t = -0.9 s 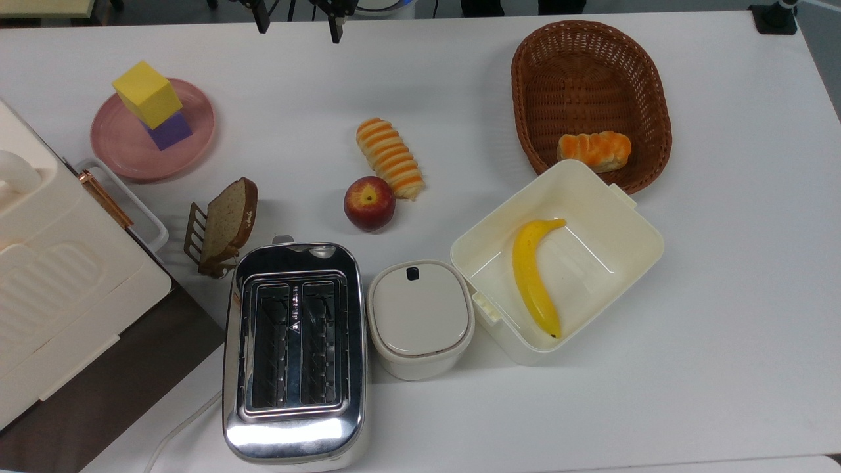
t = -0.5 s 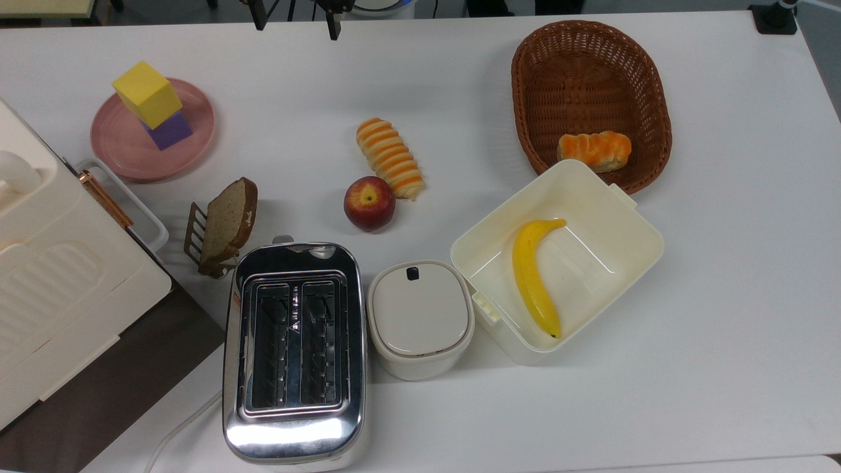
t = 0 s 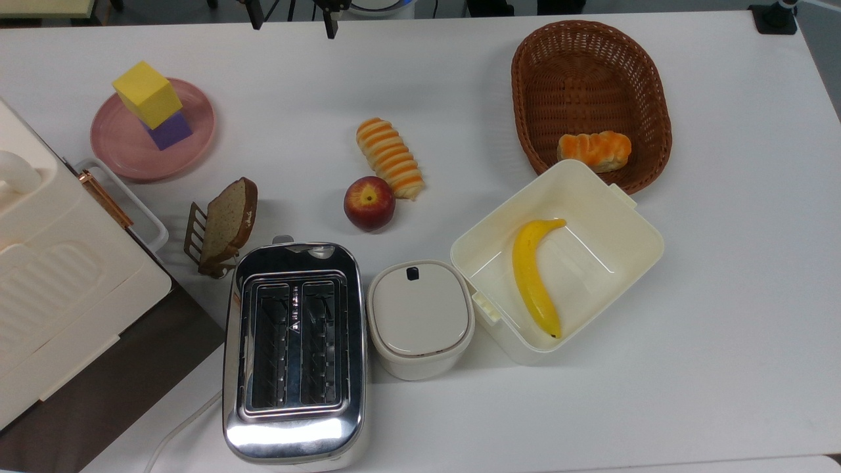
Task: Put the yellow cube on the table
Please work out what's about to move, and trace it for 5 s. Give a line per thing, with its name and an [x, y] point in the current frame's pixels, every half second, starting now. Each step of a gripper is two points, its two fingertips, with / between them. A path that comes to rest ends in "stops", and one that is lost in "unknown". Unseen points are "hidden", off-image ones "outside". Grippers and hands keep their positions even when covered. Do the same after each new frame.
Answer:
gripper: [261, 25]/[328, 33] [261, 25]/[328, 32] [259, 25]/[326, 32] [261, 23]/[328, 30] [264, 20]/[330, 27] [252, 17]/[317, 26] outside/[250, 15] [136, 18]/[189, 44] [83, 13]/[125, 46] [101, 25]/[142, 56] [103, 44]/[144, 76]

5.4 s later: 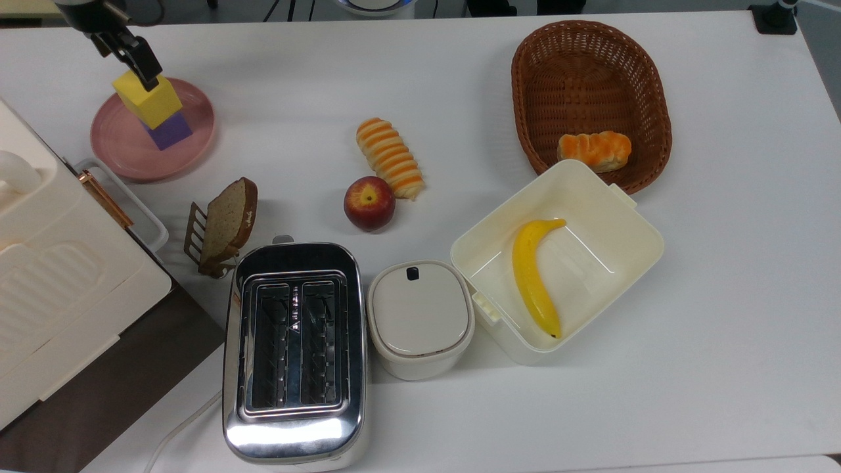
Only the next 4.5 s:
yellow cube: [147, 95] [147, 95] [147, 95] [147, 95] [144, 97] [176, 101] [212, 106] [246, 113] [260, 135] [235, 158]
gripper: [109, 55]/[151, 87] [115, 66]/[156, 97] [115, 75]/[156, 107] [121, 77]/[162, 108] [126, 88]/[153, 107] [132, 92]/[159, 111] [195, 98]/[229, 112] [228, 109]/[264, 120] [228, 108]/[273, 121] [221, 103]/[278, 121]

